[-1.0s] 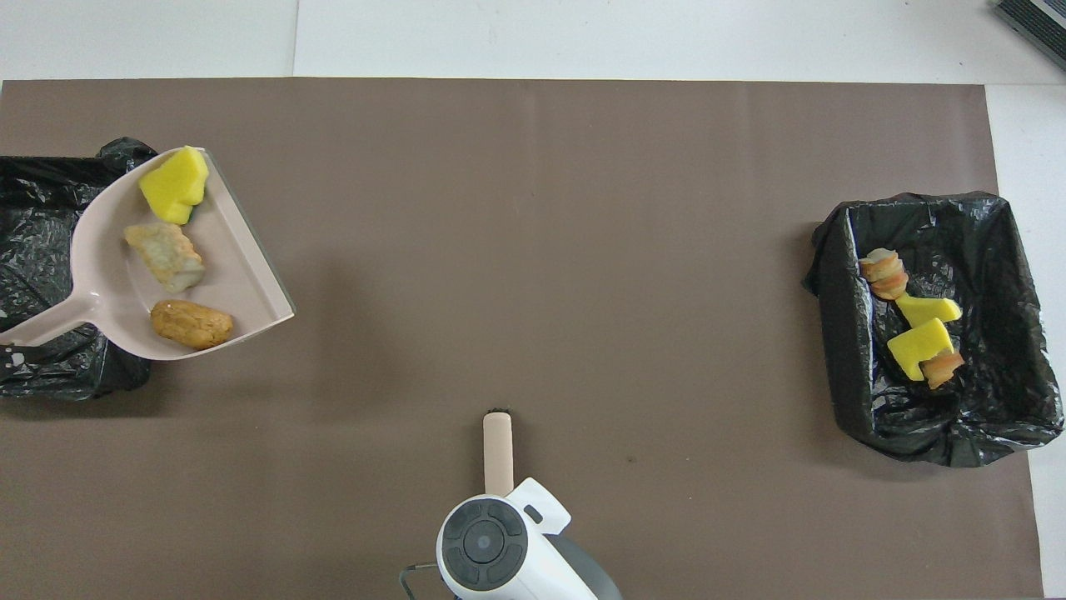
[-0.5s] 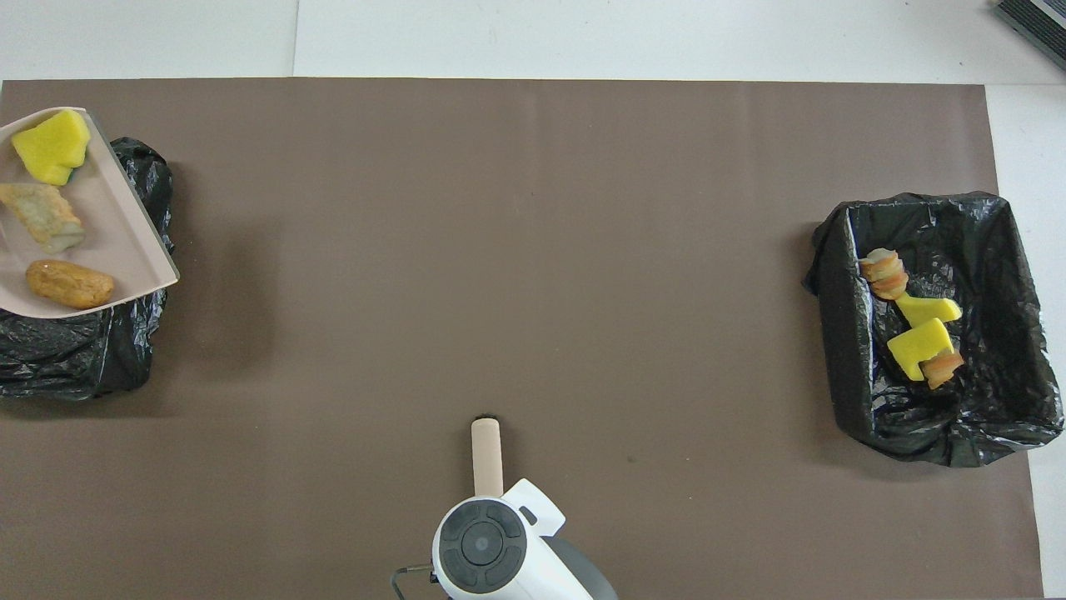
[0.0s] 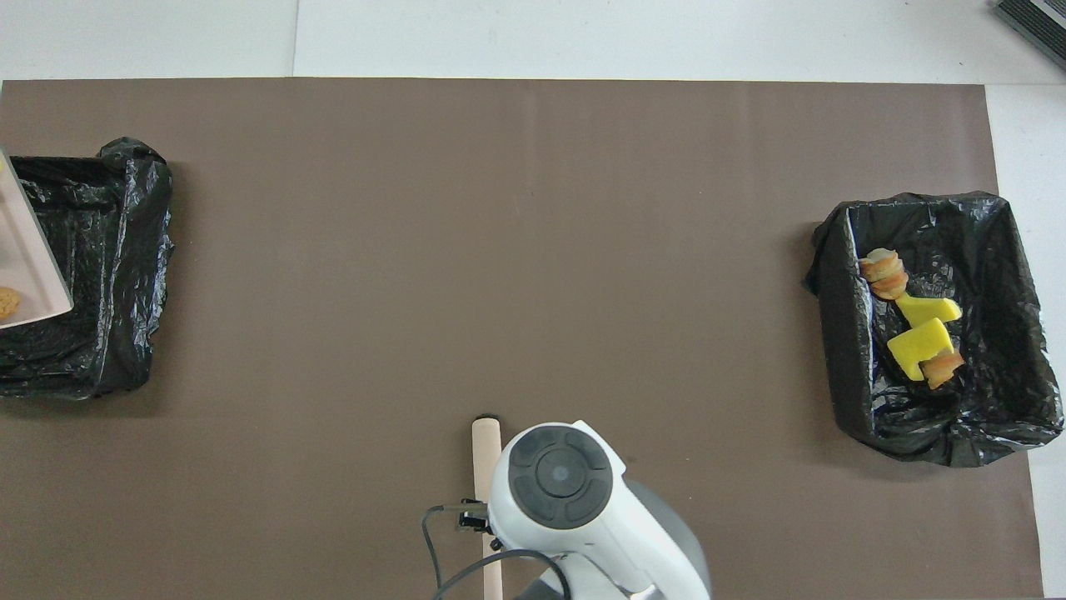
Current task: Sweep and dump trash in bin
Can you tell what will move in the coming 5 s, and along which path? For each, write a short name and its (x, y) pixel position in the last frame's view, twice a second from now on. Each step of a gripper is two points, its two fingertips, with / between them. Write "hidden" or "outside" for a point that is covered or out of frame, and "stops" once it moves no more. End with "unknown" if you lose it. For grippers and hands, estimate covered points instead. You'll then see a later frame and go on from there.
pink dustpan: (8, 247) (5, 278) (3, 292) hidden hidden hidden (37, 200) (89, 176) (164, 174) (302, 181) (449, 222)
brown oblong bread roll: (3, 303) (14, 340) (25, 349) (22, 350) (22, 350) (22, 350) (22, 350) (22, 350) (22, 350) hidden (22, 350)
robot's left gripper: outside outside outside outside outside outside outside outside (64, 286)/(40, 274) (274, 293)/(248, 290) (451, 328)/(428, 326)
robot's right gripper: (553, 534)/(481, 532) (663, 403)/(589, 415) (816, 296)/(741, 320) (969, 275)/(891, 290) (1003, 290)/(917, 294) (1010, 259)/(922, 263) stops

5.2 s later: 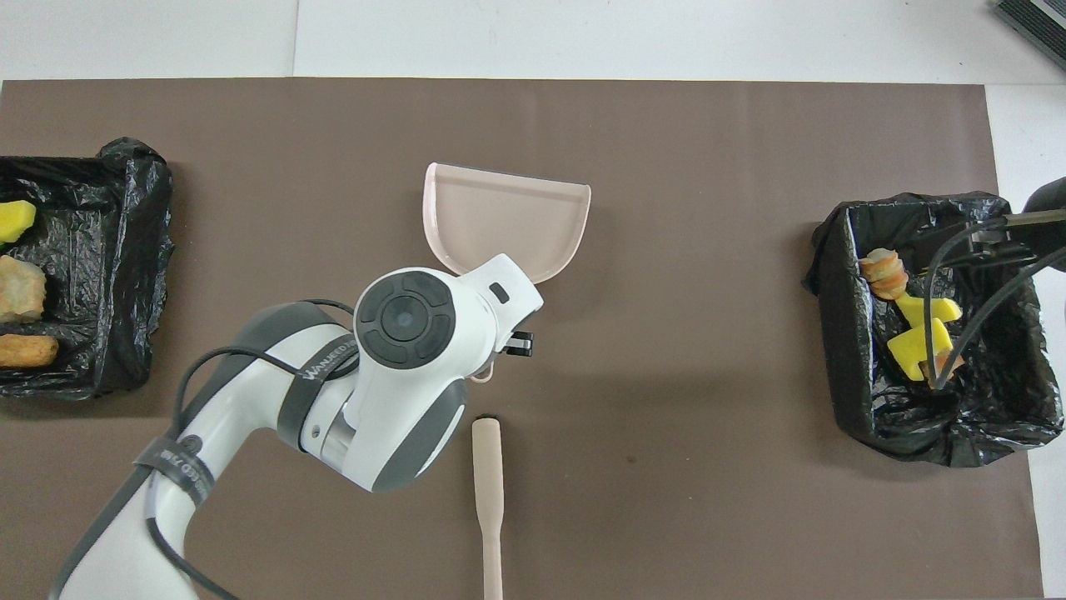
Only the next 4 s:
pink dustpan: (503, 237) (538, 253) stops
robot's left gripper: (498, 341)/(477, 338) (521, 354)/(501, 349) (531, 353)/(498, 346) (505, 331)/(442, 325) (383, 316)/(316, 310) (218, 318)/(143, 310) (141, 316)/(52, 305) (88, 317)/outside (78, 305)/outside

